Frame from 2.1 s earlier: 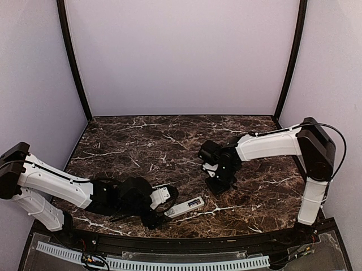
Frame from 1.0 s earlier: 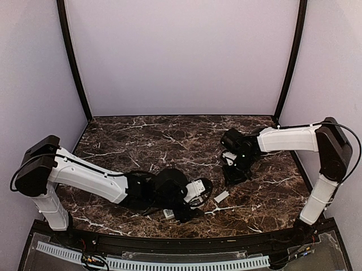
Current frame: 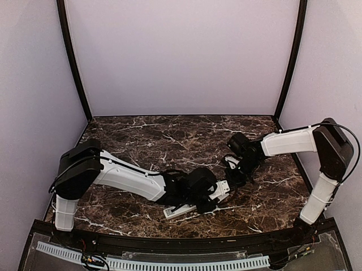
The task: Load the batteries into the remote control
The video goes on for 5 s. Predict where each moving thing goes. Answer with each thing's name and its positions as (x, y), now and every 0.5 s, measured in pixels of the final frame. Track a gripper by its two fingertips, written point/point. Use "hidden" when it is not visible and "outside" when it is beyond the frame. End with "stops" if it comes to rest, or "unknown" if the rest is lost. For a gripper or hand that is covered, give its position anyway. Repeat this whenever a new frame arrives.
robot's left gripper: (216, 196)/(217, 200) (216, 199)/(217, 202) (216, 199)/(217, 202) (216, 200)/(217, 202) (217, 201)/(217, 202) (217, 201)/(217, 203) (217, 202)/(217, 203) (217, 202)/(217, 203) (217, 202)/(217, 203) (212, 205)/(212, 205) (208, 207)/(209, 208)
robot's right gripper: (226, 189)/(229, 189) (228, 190)/(230, 190) (227, 191)/(231, 190) (224, 189)/(227, 189) (221, 185)/(224, 185) (217, 185)/(220, 185) (217, 187)/(219, 187) (218, 188)/(219, 188) (216, 188)/(216, 188) (223, 194)/(224, 194) (222, 192)/(224, 192)

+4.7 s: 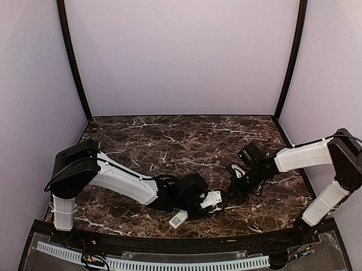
white battery cover: hidden hidden (206, 202) (207, 205) (209, 213) stops
robot's left gripper: (209, 206)/(209, 206) (204, 205)/(205, 208) (199, 193)/(201, 196) (202, 213)/(203, 217) (199, 212)/(199, 216) (203, 213)/(203, 215) (203, 216)/(203, 216) (202, 216)/(202, 216) (202, 216)/(202, 216) (202, 216)/(202, 216) (199, 212)/(201, 218)
robot's right gripper: (226, 197)/(226, 197) (216, 194)/(218, 194) (205, 190)/(208, 190) (201, 191)/(201, 191) (214, 206)/(214, 206) (219, 203)/(223, 203) (218, 208)/(221, 208) (215, 211)/(219, 212) (213, 212)/(216, 214) (211, 213)/(212, 214) (212, 213)/(212, 213)

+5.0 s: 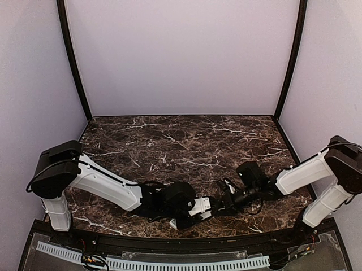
white battery cover: (207, 215) (206, 186) (202, 174) (196, 170) (193, 168) (195, 162) (197, 150) (202, 125) (218, 144) (217, 133) (217, 130)
robot's left gripper: (200, 213)/(201, 217) (193, 186)/(198, 204) (179, 165)/(188, 186) (173, 165)/(181, 184) (184, 161)/(189, 174) (190, 169)/(190, 170) (192, 158)/(192, 158) (200, 135)/(199, 135) (213, 152)/(213, 153) (214, 141)/(214, 142) (214, 138)/(214, 138)
robot's right gripper: (212, 213)/(212, 213) (212, 187)/(212, 187) (208, 172)/(208, 172) (203, 168)/(203, 168) (199, 168)/(199, 167) (198, 163)/(198, 163) (206, 154)/(206, 145) (220, 148)/(212, 113) (222, 154)/(209, 123) (215, 137)/(211, 124) (220, 128)/(219, 124)

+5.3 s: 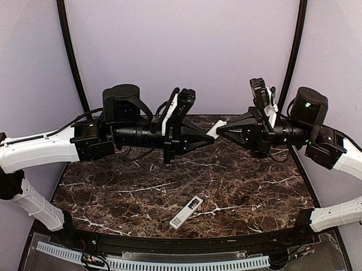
white battery cover: (216, 130) (216, 130) (213, 132) (206, 138) (201, 142) (202, 141) (200, 145) (198, 145) (196, 140) (175, 106) (168, 93)
robot's left gripper: (213, 139)/(213, 140) (202, 121)/(209, 142) (200, 137)/(206, 158) (198, 149)/(202, 163) (204, 152)/(205, 162) (202, 159)/(204, 170) (199, 156)/(201, 165) (197, 151)/(198, 154) (197, 151)/(197, 151) (174, 111)/(174, 112) (161, 99)/(161, 99)
robot's right gripper: (217, 130)/(217, 130) (216, 125)/(216, 125) (215, 129)/(215, 130) (207, 135)/(207, 135) (204, 138)/(204, 138) (205, 138)/(205, 138) (203, 142)/(203, 142) (199, 144)/(199, 144) (198, 142)/(198, 142) (210, 112)/(211, 112) (185, 102)/(183, 95)

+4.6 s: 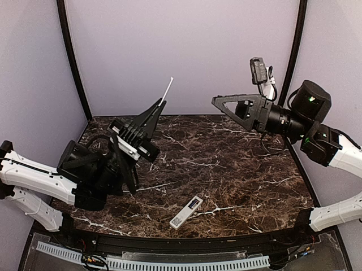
white battery cover: (166, 92) (168, 93) (176, 100) (180, 103) (180, 104) (180, 105) (180, 106) (180, 107) (185, 108) (214, 102) (229, 122)
robot's left gripper: (164, 101)/(164, 101) (162, 99)/(162, 100) (177, 111)/(178, 111) (177, 111)/(178, 111) (177, 111)/(178, 112) (177, 113)/(178, 113) (178, 114)/(178, 115) (178, 115)/(178, 115) (168, 109)/(185, 124) (163, 119)/(183, 140) (170, 194)/(181, 214)
robot's right gripper: (215, 102)/(212, 101) (183, 96)/(180, 90) (164, 95)/(164, 94) (165, 95)/(165, 95) (168, 98)/(168, 98) (170, 100)/(170, 100) (176, 102)/(176, 102) (177, 100)/(177, 100) (178, 103)/(178, 103) (213, 96)/(215, 96) (224, 121)/(227, 120)

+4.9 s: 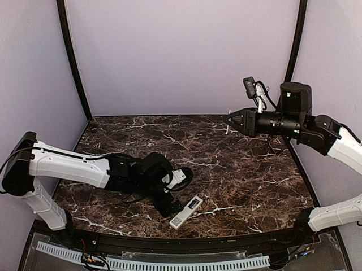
white battery cover: (228, 122) (229, 126) (229, 131) (226, 140) (218, 154) (201, 159) hidden hidden hidden hidden (184, 147)
robot's left gripper: (170, 189)/(182, 208) (174, 206)/(182, 226) (175, 210)/(178, 221) (172, 210)/(172, 221) (175, 173)/(180, 196) (177, 160)/(187, 165) (179, 153)/(188, 155) (181, 154)/(186, 154) (184, 152)/(186, 152) (184, 151)/(185, 151) (181, 144)/(181, 144)
robot's right gripper: (224, 118)/(227, 117) (225, 126)/(228, 125) (225, 126)/(228, 125) (224, 133)/(227, 131) (214, 150)/(216, 147) (197, 161)/(199, 155) (186, 163)/(189, 157) (180, 161)/(183, 155) (180, 158)/(183, 152) (180, 157)/(184, 151) (178, 160)/(191, 139)

